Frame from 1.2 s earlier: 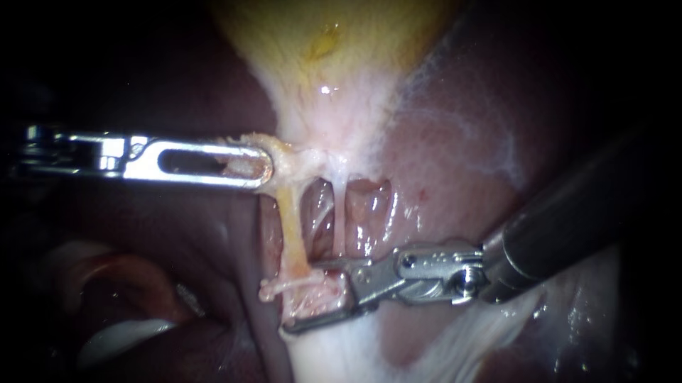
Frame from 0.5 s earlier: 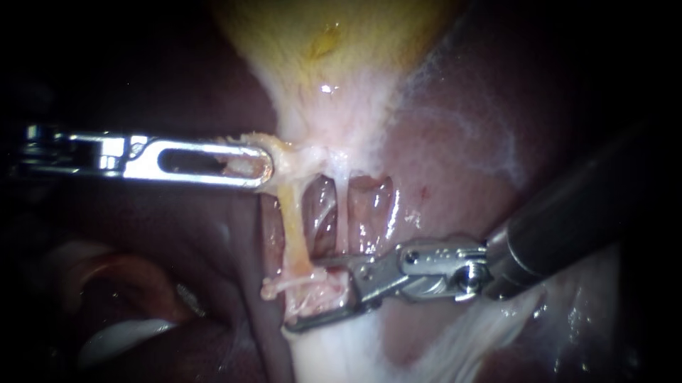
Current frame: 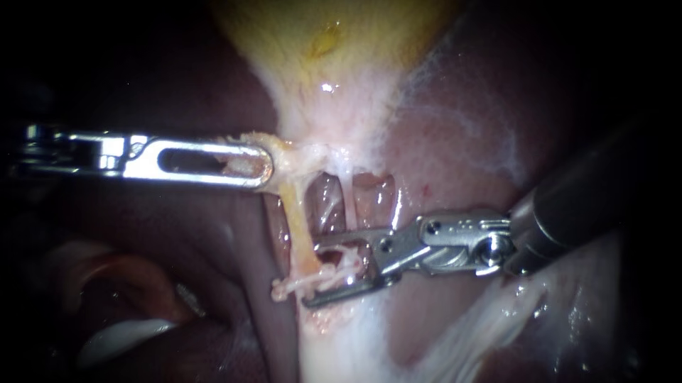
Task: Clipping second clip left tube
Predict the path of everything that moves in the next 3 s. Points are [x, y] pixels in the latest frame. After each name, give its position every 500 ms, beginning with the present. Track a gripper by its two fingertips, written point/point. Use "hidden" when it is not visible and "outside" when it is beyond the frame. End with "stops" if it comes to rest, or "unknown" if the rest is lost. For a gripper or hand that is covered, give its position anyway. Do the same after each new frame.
white plastic clip: [337, 268] [336, 266] [326, 269] [309, 273] [292, 279] [291, 275] [291, 271]
right gripper: [305, 303]/[310, 245] [304, 302]/[306, 242] [293, 306]/[291, 244] [276, 311]/[270, 249] [259, 316]/[253, 259] [258, 299]/[254, 262] [257, 282]/[255, 266]

